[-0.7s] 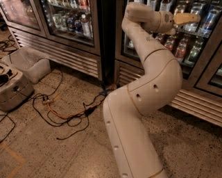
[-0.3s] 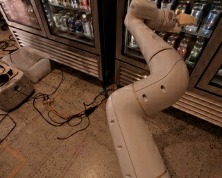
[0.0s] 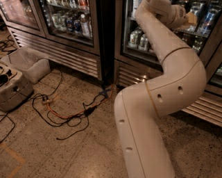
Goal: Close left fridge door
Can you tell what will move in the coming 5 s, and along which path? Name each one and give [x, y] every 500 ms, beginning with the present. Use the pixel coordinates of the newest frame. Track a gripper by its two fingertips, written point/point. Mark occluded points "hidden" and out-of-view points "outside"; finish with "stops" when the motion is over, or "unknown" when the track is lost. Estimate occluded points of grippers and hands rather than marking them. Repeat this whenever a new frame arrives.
glass fridge door with steel frame: [165, 39] [167, 42] [167, 43] [167, 43] [167, 43] [166, 44] [166, 44] [166, 44] [168, 45] [169, 46] [170, 47]
robot gripper: [196, 21]/[193, 25] [196, 21]/[193, 24] [197, 22]/[194, 25] [199, 22]/[196, 25] [200, 22]/[197, 25] [202, 25]/[199, 28] [202, 27]/[199, 29] [202, 30]/[199, 32] [203, 35]/[200, 38] [206, 37]/[203, 39] [209, 38]/[206, 41]

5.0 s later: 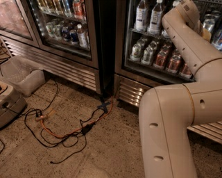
robot gripper: [209, 38]/[206, 41] [207, 38]/[203, 40] [204, 38]/[201, 40] [204, 38]/[201, 40] outside outside outside outside outside outside [199, 76]/[202, 81]

